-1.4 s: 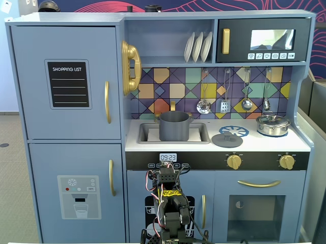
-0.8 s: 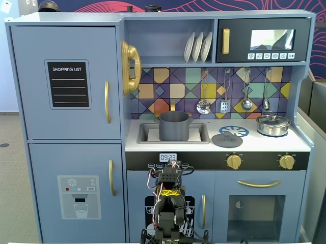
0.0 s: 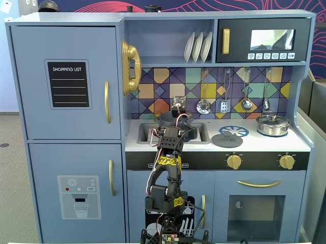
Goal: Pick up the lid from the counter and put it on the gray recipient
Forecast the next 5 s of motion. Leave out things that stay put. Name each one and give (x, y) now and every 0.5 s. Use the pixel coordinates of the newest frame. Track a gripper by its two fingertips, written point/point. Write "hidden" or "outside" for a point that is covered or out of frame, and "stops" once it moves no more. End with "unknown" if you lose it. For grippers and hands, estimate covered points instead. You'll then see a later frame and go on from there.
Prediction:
gray pot lid: (227, 140) (227, 140) (227, 140) (227, 140) (227, 140) (230, 140) (230, 132) (210, 111) (186, 108) (179, 112) (176, 114)
black robot gripper: (178, 124)/(190, 126) (200, 124)/(216, 124) (214, 130)/(229, 131) (219, 133)/(233, 135) (223, 134)/(235, 136) (228, 134)/(235, 135) (226, 127)/(231, 128) (207, 106)/(212, 107) (183, 103)/(188, 104) (176, 106)/(181, 107) (173, 109)/(178, 109)

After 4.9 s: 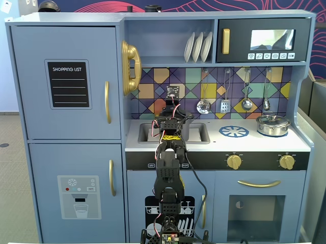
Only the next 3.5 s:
black robot gripper: (173, 109)/(178, 109) (173, 108)/(180, 109) (174, 107)/(183, 108) (162, 116)/(170, 117) (169, 159)/(173, 159) (167, 169)/(170, 169) (166, 176)/(169, 176) (166, 176)/(169, 176)

